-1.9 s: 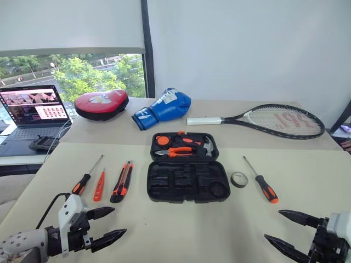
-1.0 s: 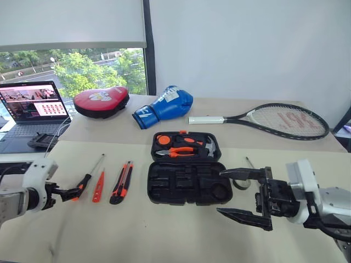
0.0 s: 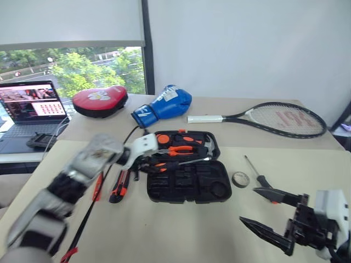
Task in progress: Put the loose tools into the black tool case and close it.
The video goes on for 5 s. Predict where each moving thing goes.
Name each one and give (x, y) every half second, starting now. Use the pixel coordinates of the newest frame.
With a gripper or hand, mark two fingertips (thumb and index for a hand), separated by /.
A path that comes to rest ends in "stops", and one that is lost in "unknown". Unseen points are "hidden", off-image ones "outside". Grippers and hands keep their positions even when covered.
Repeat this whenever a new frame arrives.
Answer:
black and orange screwdriver: (264, 181) (266, 182) (268, 183) (265, 182) (261, 180) (262, 180) (265, 180) (257, 176) (223, 173) (196, 172) (195, 172)
left gripper: (165, 164)/(163, 170) (168, 162)/(167, 168) (172, 160)/(171, 166) (182, 159)/(182, 164) (175, 162)/(174, 166) (176, 160)/(177, 169) (178, 168)/(184, 196) (171, 175)/(178, 202) (158, 175)/(164, 202) (148, 174)/(153, 201) (150, 174)/(156, 200)
right gripper: (253, 189)/(239, 217) (258, 188)/(242, 216) (263, 188)/(245, 215) (265, 189)/(245, 215) (268, 185)/(247, 208) (274, 170)/(251, 183) (274, 179)/(257, 187) (261, 178)/(256, 182) (229, 172)/(226, 177) (203, 168)/(201, 174) (204, 169)/(202, 174)

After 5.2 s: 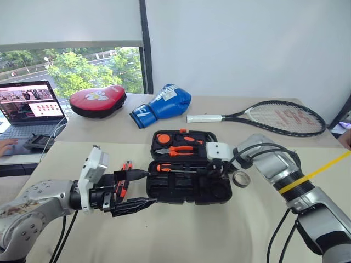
orange voltage tester pen: hidden hidden hidden hidden (94, 190) (95, 188) (107, 182) (169, 171) (177, 179) stops
left gripper: (151, 174)/(157, 200) (149, 174)/(156, 200) (147, 173)/(153, 199) (134, 166)/(145, 185) (113, 162)/(130, 170) (91, 189)/(106, 189) (103, 184)/(108, 185) (160, 170)/(159, 176) (171, 176)/(170, 182) (171, 172)/(170, 178) (173, 172)/(172, 176)
right gripper: (204, 169)/(202, 175) (207, 172)/(206, 177) (203, 161)/(208, 176) (198, 163)/(197, 173) (197, 165)/(193, 175) (213, 164)/(210, 193) (215, 167)/(210, 197) (226, 173)/(216, 203) (238, 182)/(224, 211) stops
human hand on the left: (12, 147)/(18, 141) (9, 139)/(13, 133) outside outside outside outside outside outside outside outside outside

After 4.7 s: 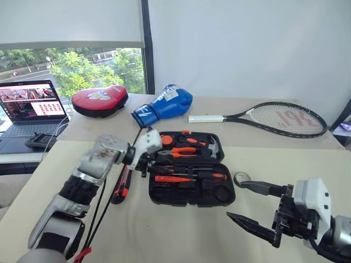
orange and black utility knife: (123, 182) (127, 181) (124, 183) (122, 183) (122, 183) (123, 183) (121, 184) (121, 184) (126, 177) (161, 181) (182, 190)
roll of black tape: (242, 180) (244, 181) (242, 180) (242, 179) (242, 175) (231, 182) (219, 191) (219, 193) (220, 193) (222, 194) (223, 194)
left gripper: (172, 165)/(171, 172) (174, 176)/(173, 180) (175, 171)/(175, 182) (170, 175)/(175, 193) (161, 181)/(168, 201) (158, 184)/(164, 206) (156, 185)/(162, 206) (128, 179)/(141, 186) (122, 176)/(135, 177) (153, 183)/(159, 188) (172, 189)/(173, 198)
right gripper: (239, 184)/(226, 213) (239, 181)/(225, 209) (251, 177)/(237, 197) (246, 174)/(238, 188) (240, 173)/(235, 182) (230, 181)/(226, 190) (217, 188)/(216, 198) (217, 170)/(212, 191) (222, 166)/(213, 191) (237, 177)/(226, 204) (248, 188)/(237, 216)

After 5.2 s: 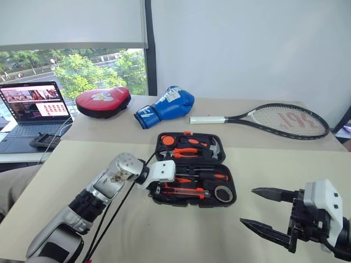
black tool case: (192, 172) (192, 172) (191, 172) (190, 172) (190, 172) (189, 171) (190, 186) (186, 196) (184, 201) stops
black and orange screwdriver: (186, 170) (186, 170) (184, 171) (184, 171) (183, 171) (182, 170) (181, 186) (179, 194) (178, 199) stops
black and orange screwdriver: (200, 177) (200, 177) (198, 177) (198, 178) (198, 178) (196, 176) (199, 192) (196, 202) (195, 209) stops
orange voltage tester pen: (175, 180) (175, 180) (174, 181) (173, 182) (173, 182) (172, 180) (172, 201) (167, 209) (164, 214) (166, 215) (165, 212)
orange and black utility knife: (182, 192) (183, 193) (181, 195) (180, 195) (180, 196) (179, 194) (182, 216) (175, 226) (171, 233) (174, 234) (172, 230)
roll of black tape: (223, 194) (223, 194) (221, 194) (222, 195) (223, 196) (220, 193) (227, 212) (222, 226) (221, 235) (223, 236) (221, 233)
left gripper: (171, 190)/(172, 199) (177, 169)/(177, 180) (172, 185)/(172, 190) (167, 176)/(166, 179) (160, 154)/(159, 157) (157, 167)/(157, 171) (158, 180)/(157, 185) (148, 172)/(146, 176) (144, 167)/(142, 171) (149, 167)/(148, 171) (154, 159)/(154, 163)
right gripper: (251, 190)/(240, 219) (250, 188)/(238, 217) (245, 186)/(233, 213) (234, 172)/(226, 189) (219, 159)/(219, 163) (214, 167)/(214, 170) (223, 178)/(222, 182) (224, 178)/(219, 183) (218, 176)/(216, 179) stops

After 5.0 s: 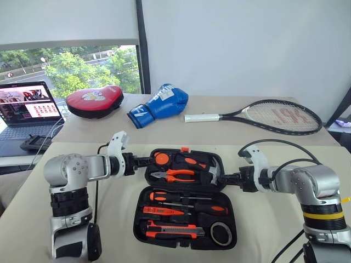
black tool case: (185, 199) (185, 196) (186, 163) (180, 193) (175, 189) (170, 186) (168, 170) (165, 164) stops
black and orange screwdriver: (179, 197) (178, 195) (179, 169) (175, 185) hidden hidden hidden hidden hidden hidden hidden
black and orange screwdriver: (196, 208) (196, 205) (194, 178) (191, 198) hidden hidden hidden hidden hidden hidden hidden
orange voltage tester pen: (165, 212) (164, 207) (166, 180) (161, 193) hidden hidden hidden hidden hidden hidden hidden
orange and black utility knife: (172, 230) (169, 225) (172, 196) (162, 211) hidden hidden hidden hidden hidden hidden hidden
roll of black tape: (221, 233) (218, 231) (214, 199) (206, 225) hidden hidden hidden hidden hidden hidden hidden
left gripper: (154, 159)/(154, 163) (157, 168)/(157, 173) (150, 142)/(150, 146) (144, 161)/(145, 164) (139, 162)/(140, 165) (135, 162)/(135, 165) (139, 165)/(139, 168) (148, 167)/(151, 176) (148, 171)/(155, 186) (154, 174)/(157, 188) (155, 175)/(158, 188)
right gripper: (218, 177)/(218, 181) (224, 175)/(223, 179) (224, 150)/(223, 153) (230, 185)/(227, 188) (218, 193)/(215, 196) (206, 201)/(204, 204) (209, 175)/(207, 178) (204, 167)/(198, 173) (194, 175)/(184, 184) (189, 175)/(179, 183) (188, 174)/(179, 181)

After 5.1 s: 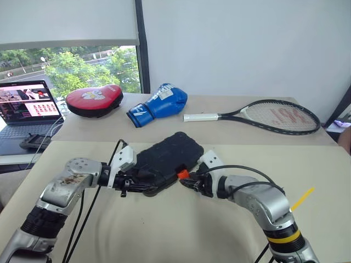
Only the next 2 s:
left gripper: (155, 175)/(158, 188) (157, 176)/(159, 190) (157, 176)/(159, 189) (153, 174)/(157, 188) (129, 176)/(140, 194)
right gripper: (188, 174)/(179, 181) (184, 170)/(175, 179) (193, 178)/(191, 181) (187, 172)/(183, 178) (236, 180)/(223, 198)

